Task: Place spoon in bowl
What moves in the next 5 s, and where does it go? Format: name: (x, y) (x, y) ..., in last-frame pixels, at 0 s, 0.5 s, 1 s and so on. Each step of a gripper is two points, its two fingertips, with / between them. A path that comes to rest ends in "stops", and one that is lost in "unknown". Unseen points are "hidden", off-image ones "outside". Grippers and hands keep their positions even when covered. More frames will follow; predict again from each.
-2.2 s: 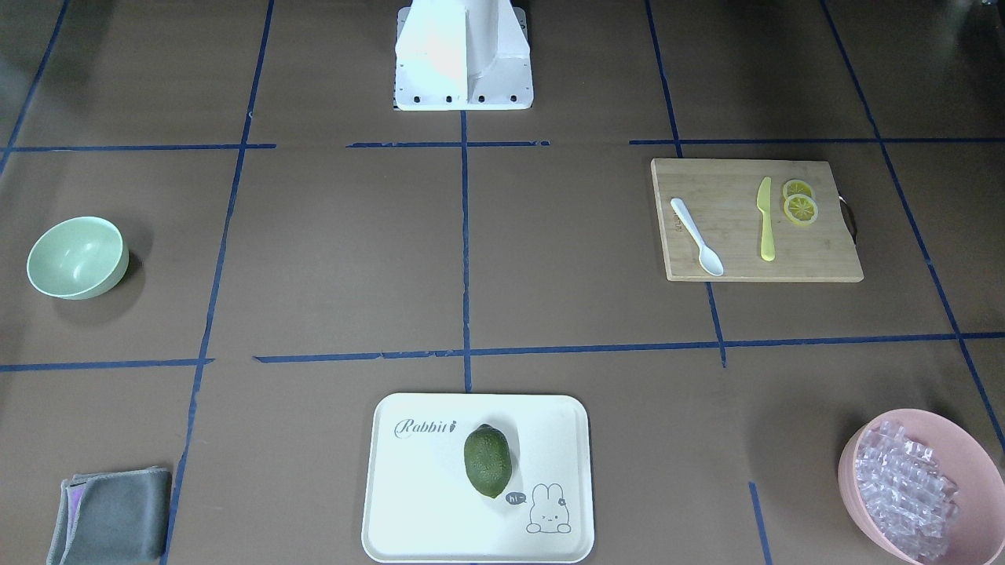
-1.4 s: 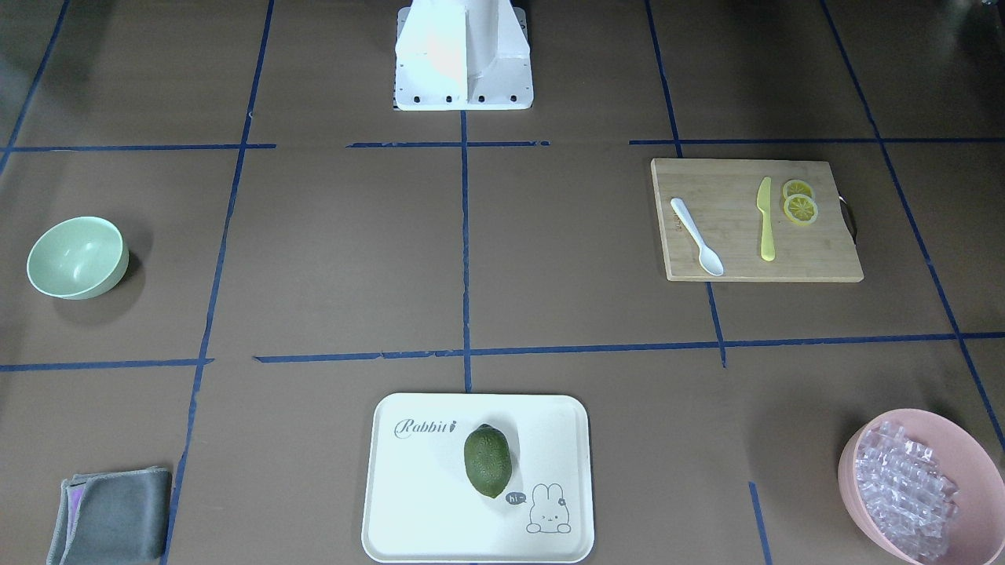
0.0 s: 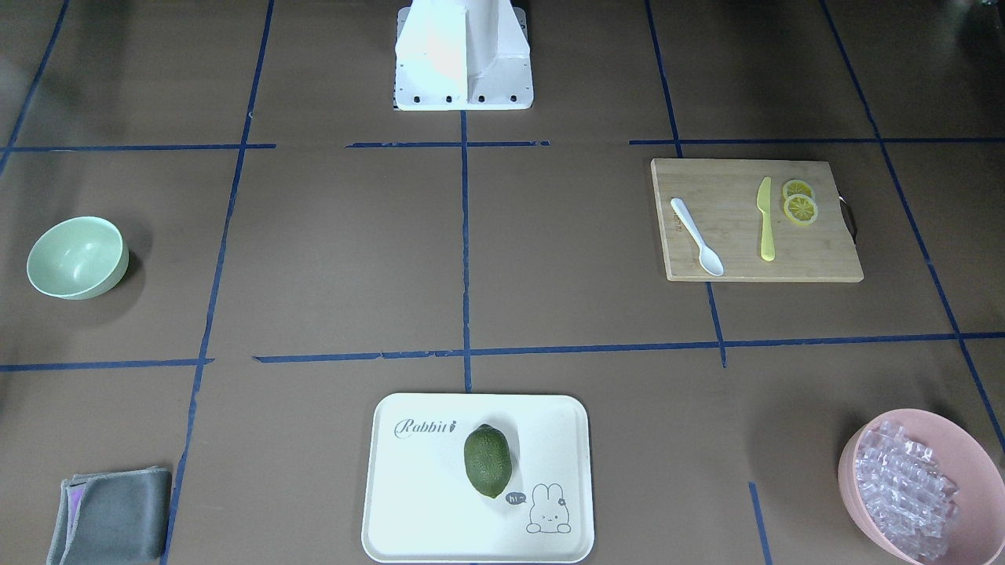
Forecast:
mint green bowl: (77, 257) (77, 257) (77, 257) (77, 257) (87, 249) (117, 234) (222, 224) (357, 226) (414, 235) (463, 243) (464, 243)
robot's right gripper: outside (13, 271)/outside (58, 264)/(2, 270) (63, 263)/(9, 268) (46, 262)/(40, 263) (63, 232)/(61, 233) (183, 237)/(181, 237) (345, 215)/(343, 215) (413, 224)/(410, 224) (424, 237)/(422, 237) (435, 233)/(426, 233)

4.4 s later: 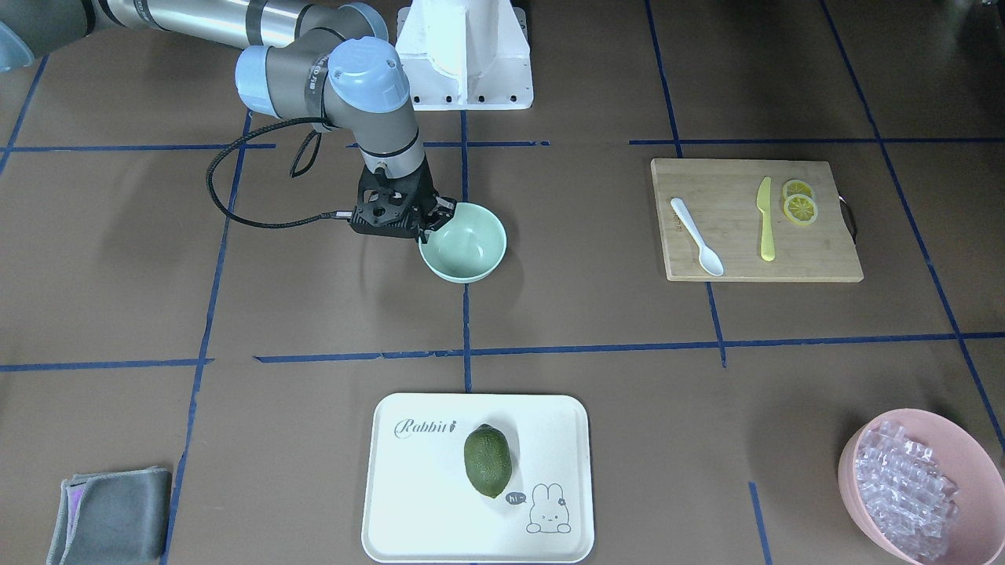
robot's left gripper: outside outside outside (986, 213)/(929, 212) (845, 208)/(790, 215) (746, 220)/(695, 228) (725, 235)/(676, 243) (725, 238)/(678, 246) stops
robot's right gripper: (424, 238)/(422, 237) (433, 234)/(427, 233) (452, 232)/(411, 229) (429, 247)/(373, 241) (329, 258)/(265, 259) (184, 261)/(112, 269) (102, 255)/(27, 265) (96, 254)/(21, 264) stops

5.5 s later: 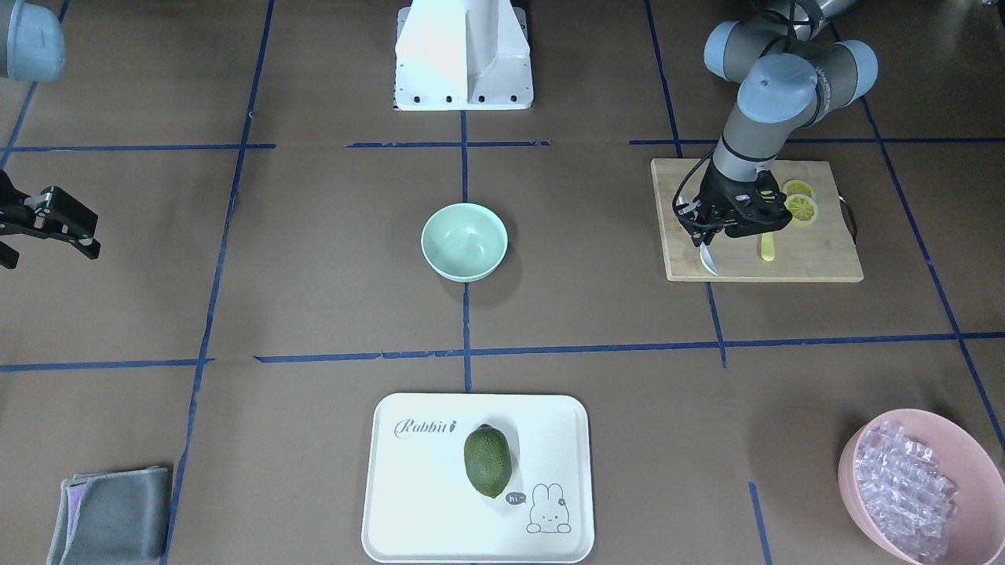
white plastic spoon: (700, 240) (660, 224) (619, 208) (578, 192) (541, 205) (503, 219) (466, 232) stops
robot's left gripper: (705, 243)/(696, 245) (696, 230)/(691, 230) (677, 198)/(673, 199) (586, 186)/(581, 187) (487, 193)/(483, 194) (466, 208)/(461, 209) (472, 208)/(456, 211) (498, 195)/(444, 205) (596, 193)/(539, 198) (764, 211)/(702, 207) (932, 219)/(868, 211)
robot's right gripper: (95, 253)/(19, 263) (95, 251)/(19, 261) (93, 252)/(18, 261) (91, 252)/(16, 261) (88, 251)/(13, 259) (87, 251)/(13, 258) (88, 250)/(13, 257) (83, 250)/(8, 257) (0, 241)/outside outside outside

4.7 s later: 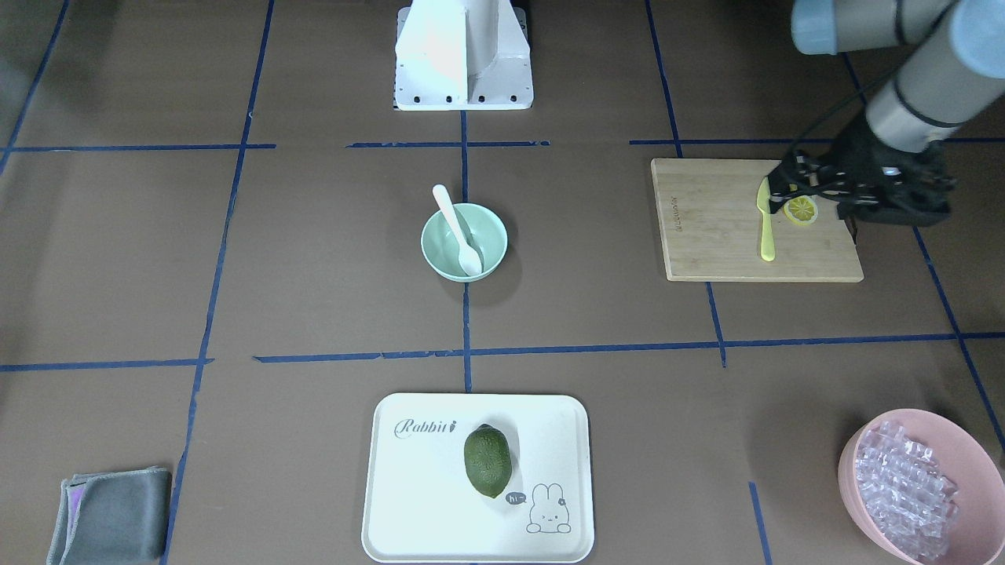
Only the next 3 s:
robot's left gripper: (835, 216)/(772, 210) (998, 223)/(934, 214) outside outside outside stops

